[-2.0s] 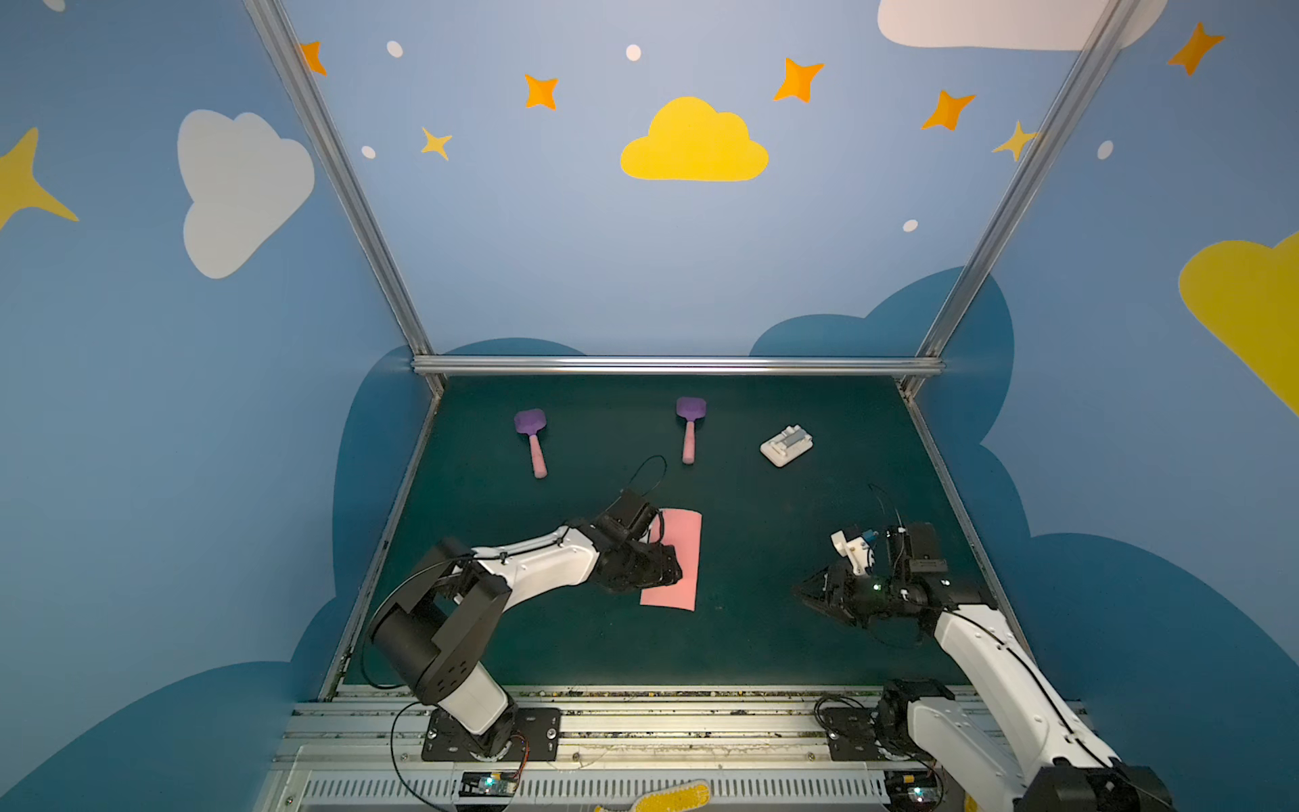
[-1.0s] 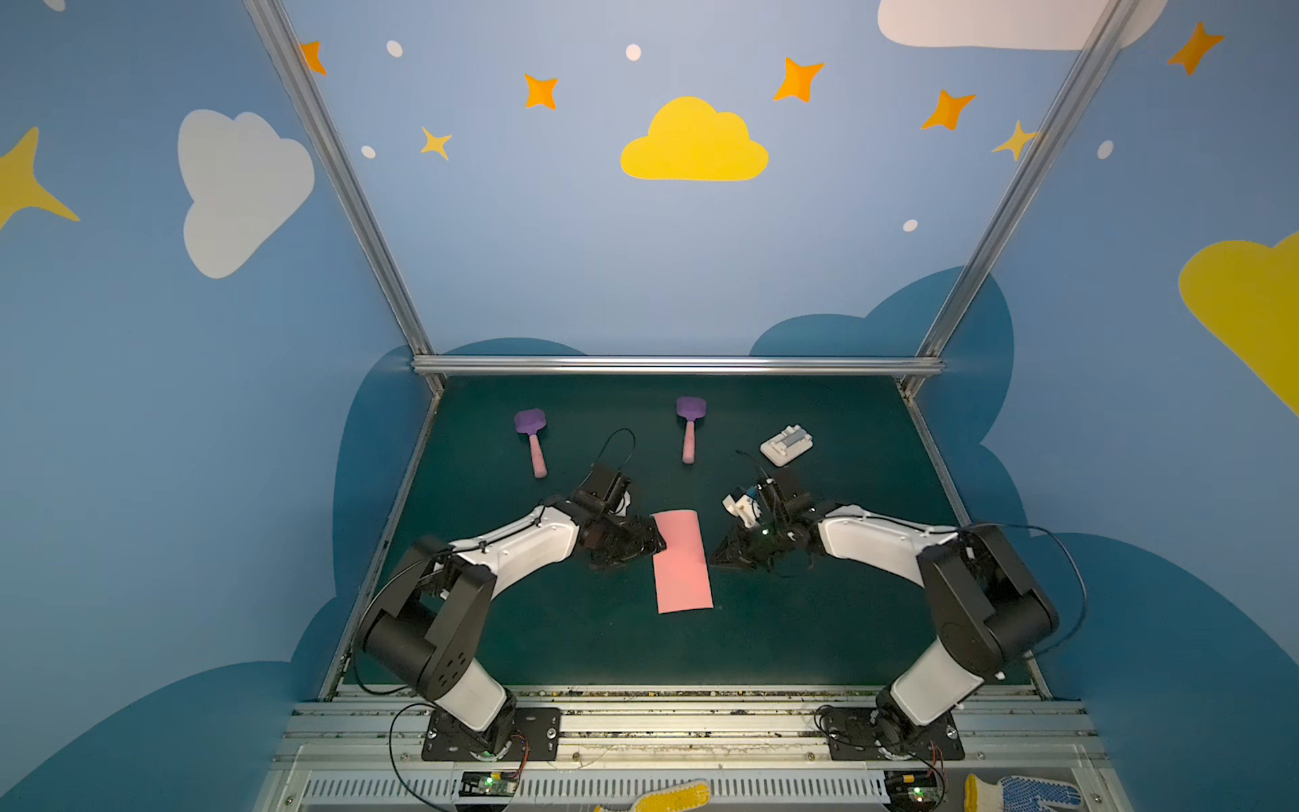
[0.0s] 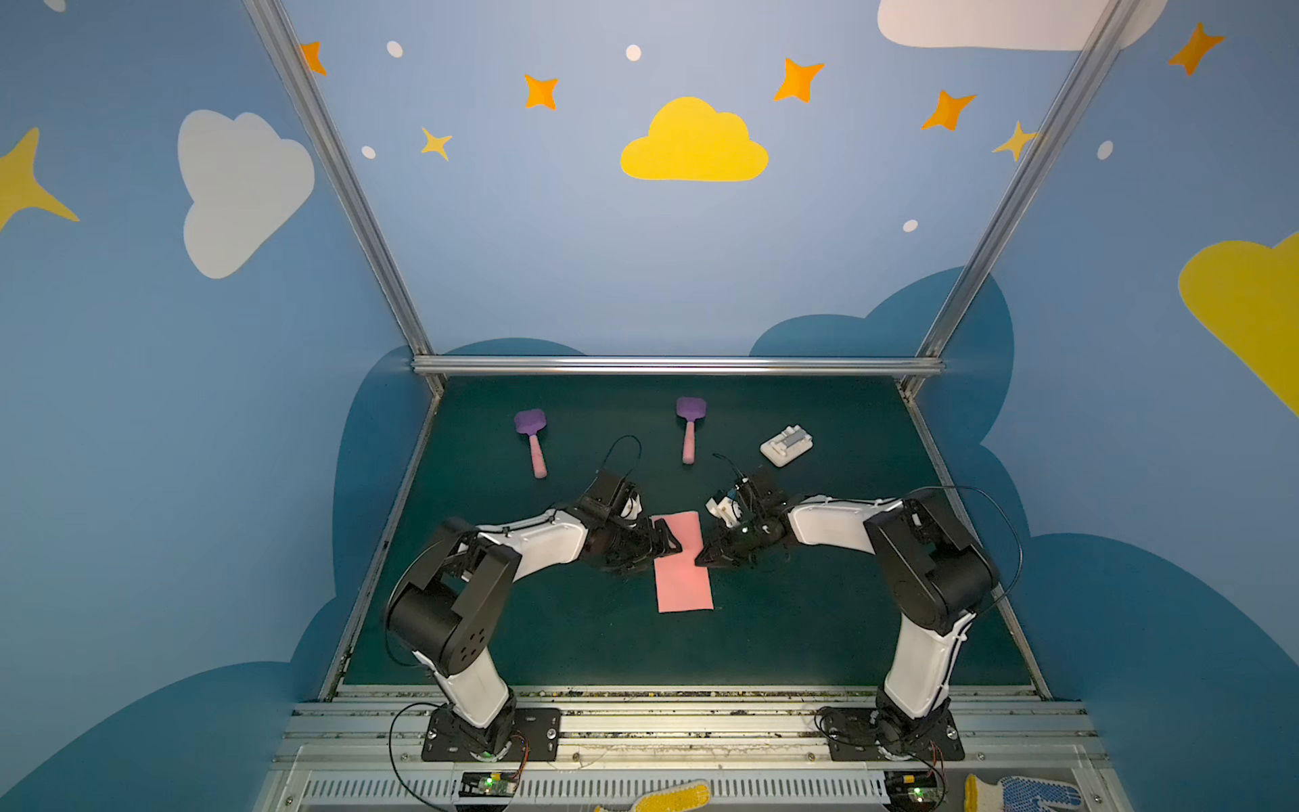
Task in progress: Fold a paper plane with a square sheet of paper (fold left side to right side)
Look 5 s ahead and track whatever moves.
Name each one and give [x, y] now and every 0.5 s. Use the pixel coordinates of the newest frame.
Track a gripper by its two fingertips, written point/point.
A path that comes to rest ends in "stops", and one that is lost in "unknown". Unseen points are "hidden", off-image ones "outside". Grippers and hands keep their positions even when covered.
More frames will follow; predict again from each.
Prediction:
robot's left gripper: [649, 562]/[681, 551] [662, 564]/[689, 554] [661, 571]/[678, 565] [663, 572]/[664, 571] stops
robot's right gripper: [697, 563]/[697, 563] [697, 563]/[697, 563] [697, 563]/[697, 563] [696, 562]/[696, 562] [674, 573]/[690, 571] [663, 612]/[690, 596] [659, 605]/[687, 589] [665, 607]/[693, 591] [654, 624]/[678, 600] [660, 614]/[682, 595] [669, 602]/[670, 601]

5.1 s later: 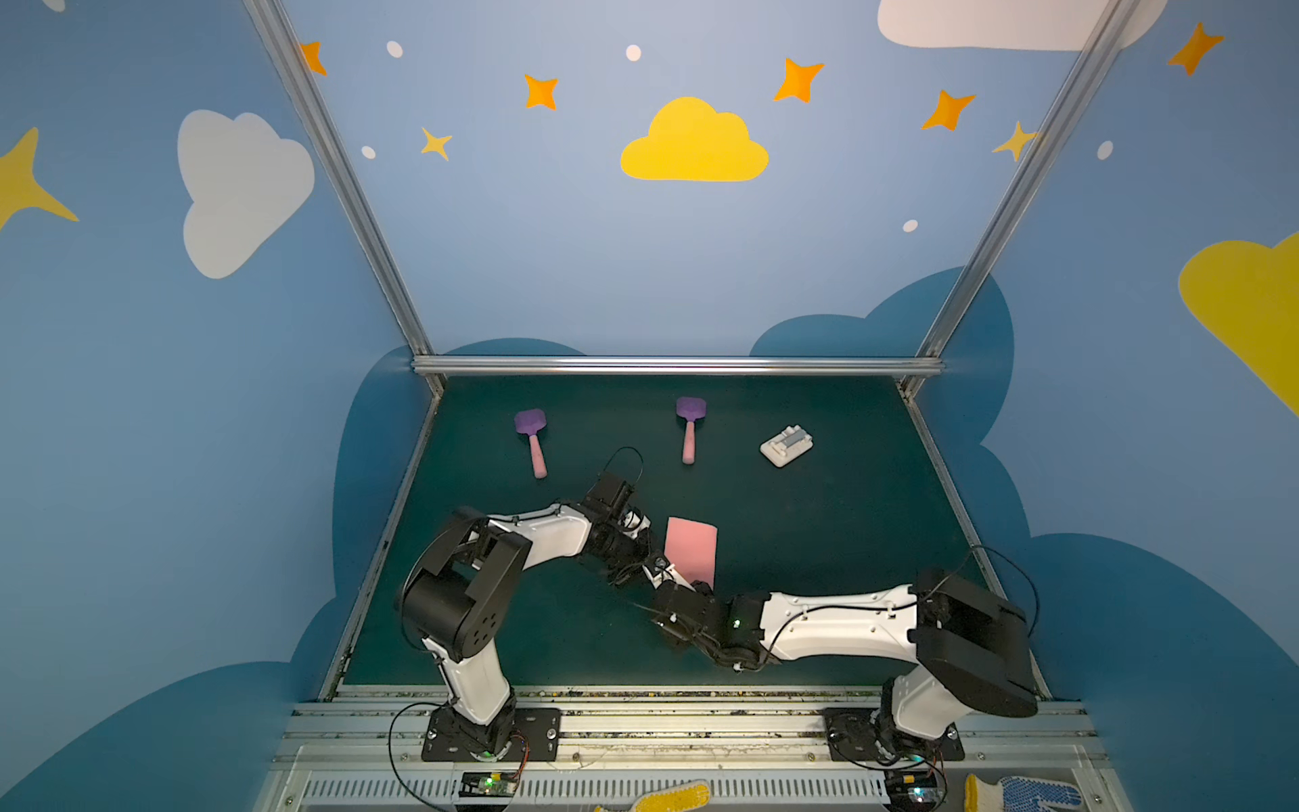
robot's left gripper: [669, 577]/[669, 577] [656, 569]/[668, 562] [670, 541]/[675, 539] [693, 556]/[696, 555] [692, 556]/[694, 555] [692, 557]/[693, 556] [693, 557]/[693, 556] [693, 557]/[693, 557] [693, 557]/[693, 557] [693, 557]/[693, 557] [682, 545]/[683, 545]
robot's right gripper: [669, 602]/[669, 602] [677, 606]/[677, 606] [680, 616]/[680, 616] [683, 610]/[683, 610] [704, 592]/[704, 592] stops

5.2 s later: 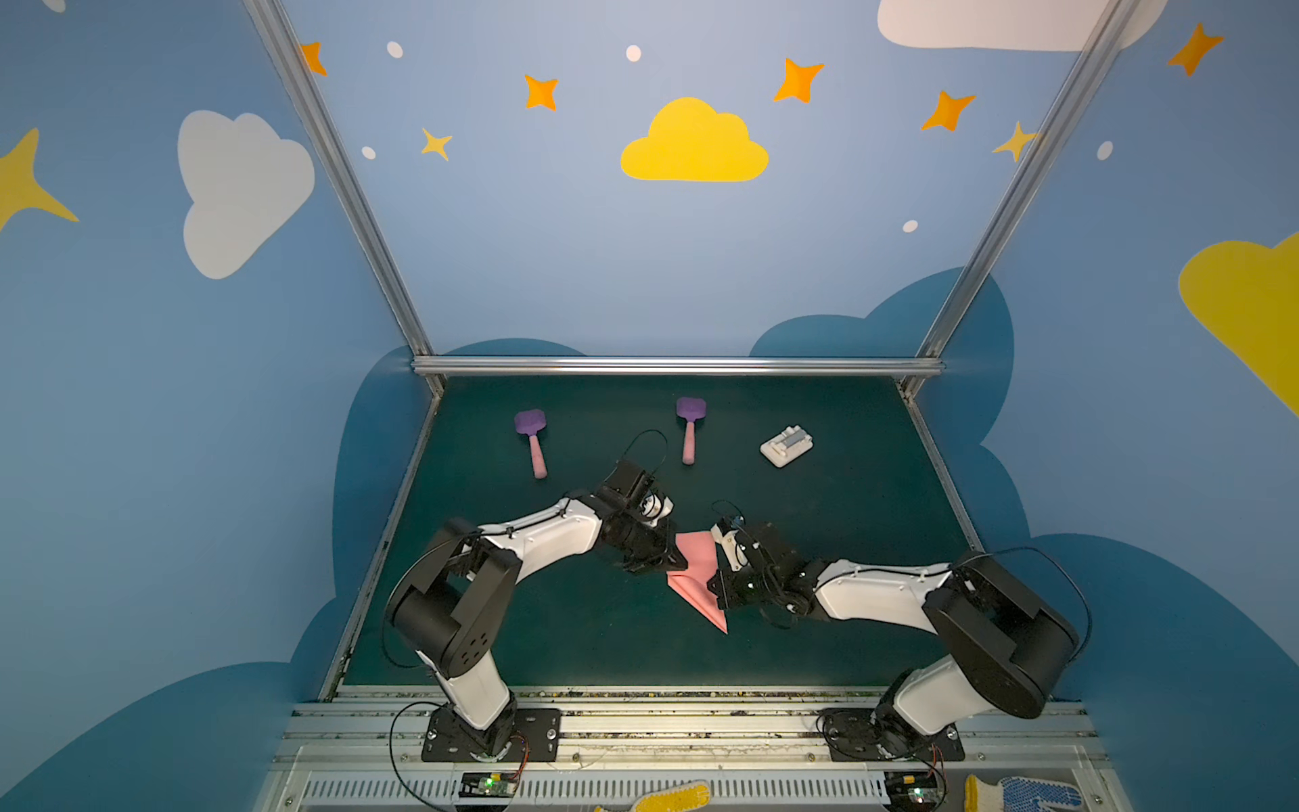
robot's left gripper: [687, 565]/[687, 565] [701, 590]/[701, 590] [699, 594]/[699, 594] [691, 594]/[691, 594] [657, 580]/[657, 580] [685, 576]/[685, 576] [683, 586]/[683, 586] stops
robot's right gripper: [710, 585]/[710, 585] [710, 585]/[710, 585] [710, 585]/[710, 585] [710, 585]/[710, 585] [710, 585]/[710, 585] [710, 585]/[711, 585] [710, 585]/[710, 585] [711, 582]/[723, 580] [700, 604]/[700, 604] stops

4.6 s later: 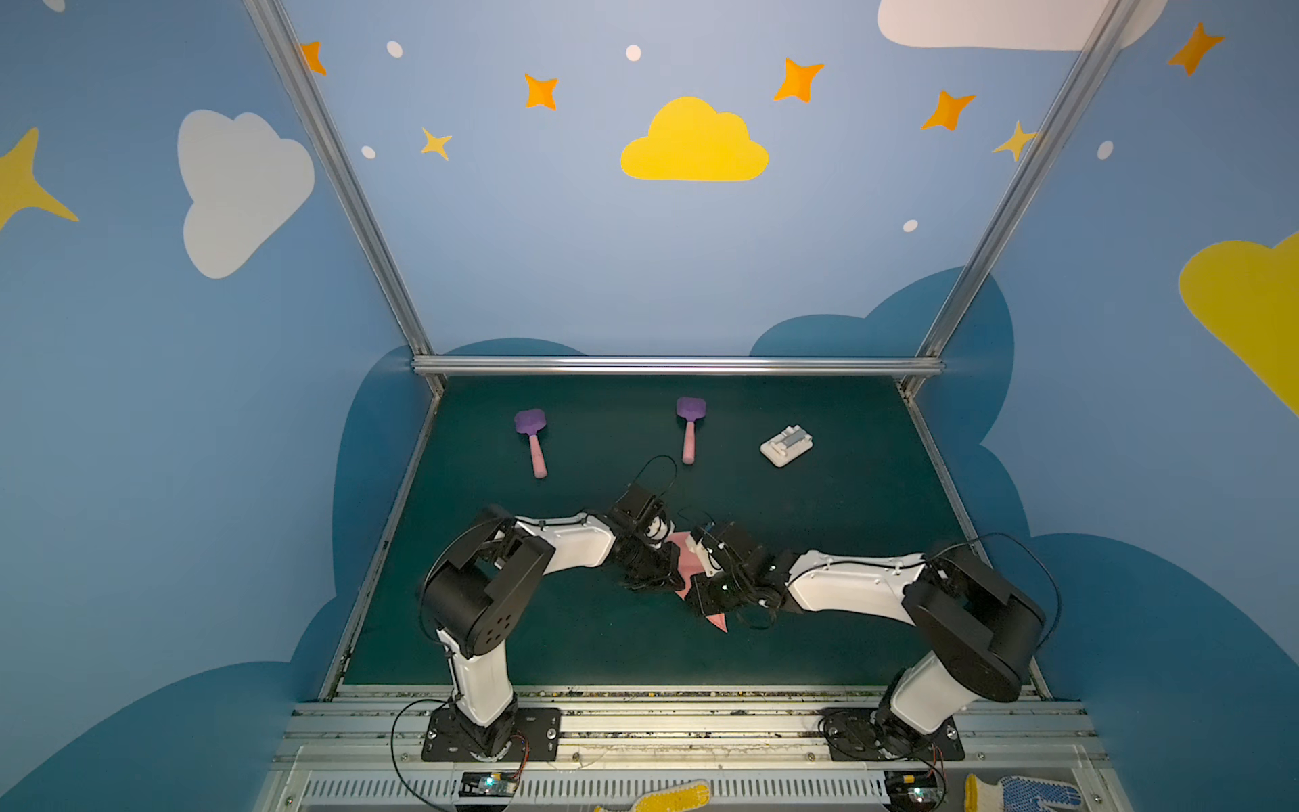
robot's right gripper: [686, 601]/[686, 601] [696, 608]/[696, 608] [728, 622]/[728, 622] [747, 616]/[747, 616] [693, 601]/[693, 601] [703, 599]/[703, 599] [714, 603]/[714, 603] [732, 611]/[732, 611] [757, 624]/[757, 624] [715, 599]/[715, 599] [703, 603]/[703, 603]

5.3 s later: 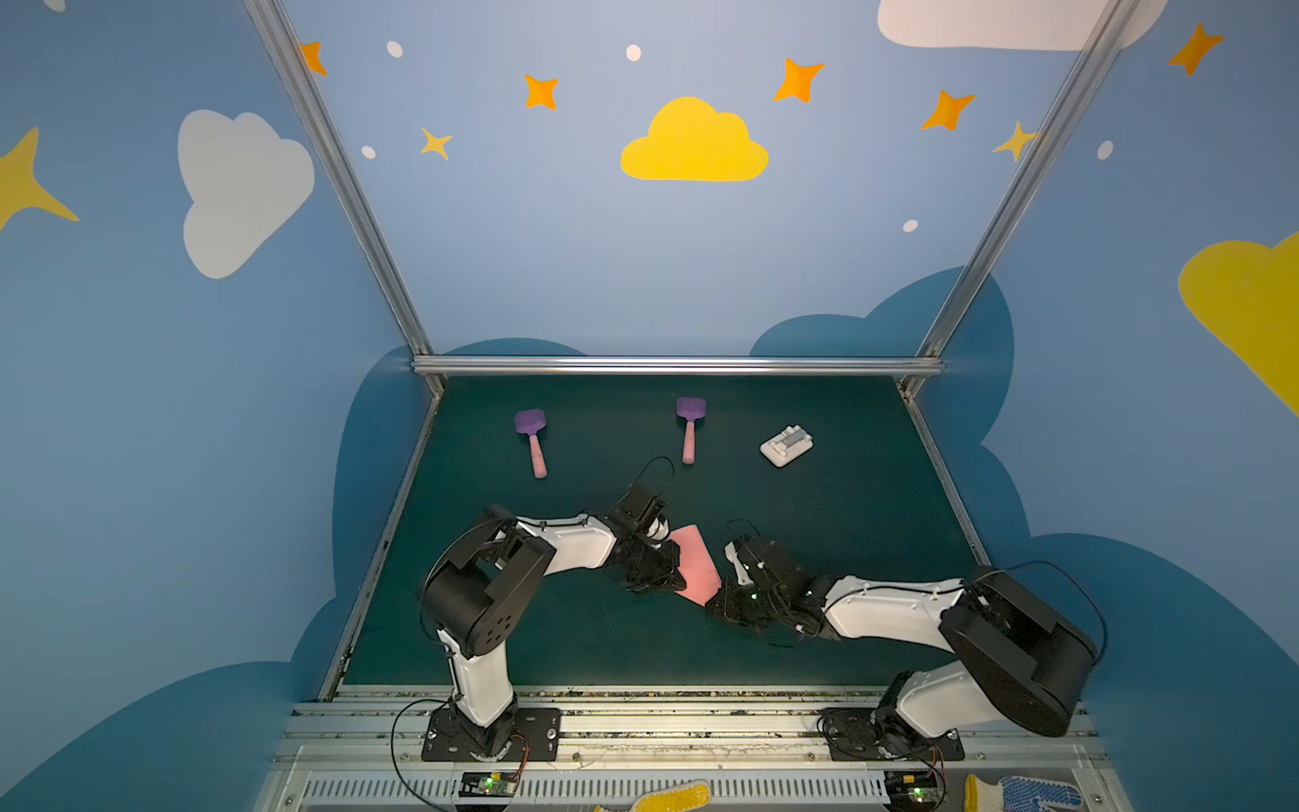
robot's left gripper: [685, 587]/[685, 587] [685, 587]/[685, 587] [685, 587]/[685, 587] [686, 586]/[686, 586] [700, 601]/[700, 601] [695, 600]/[695, 600] [638, 581]/[638, 581] [630, 572]/[641, 569] [626, 563]/[654, 555] [626, 567]/[657, 558] [628, 574]/[659, 562]
robot's right gripper: [708, 606]/[708, 606] [744, 619]/[744, 619] [751, 606]/[751, 606] [721, 601]/[721, 601] [719, 600]/[719, 600] [719, 600]/[719, 600] [720, 602]/[720, 602] [729, 615]/[730, 615] [769, 571]/[783, 577] [721, 574]/[738, 580] [699, 591]/[715, 596]

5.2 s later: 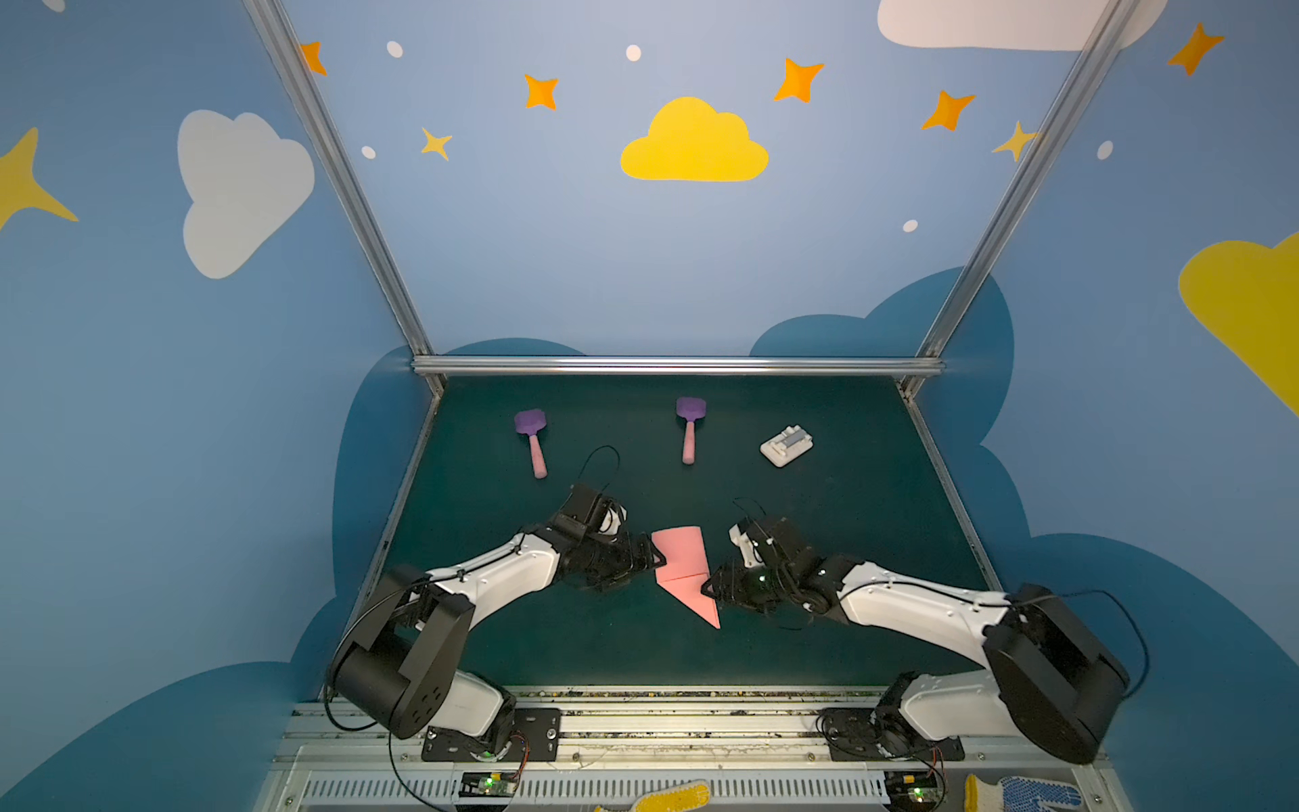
robot's left gripper: [632, 575]/[665, 564] [631, 568]/[663, 556] [639, 572]/[667, 560] [650, 585]/[673, 576] [661, 583]/[679, 576] stops

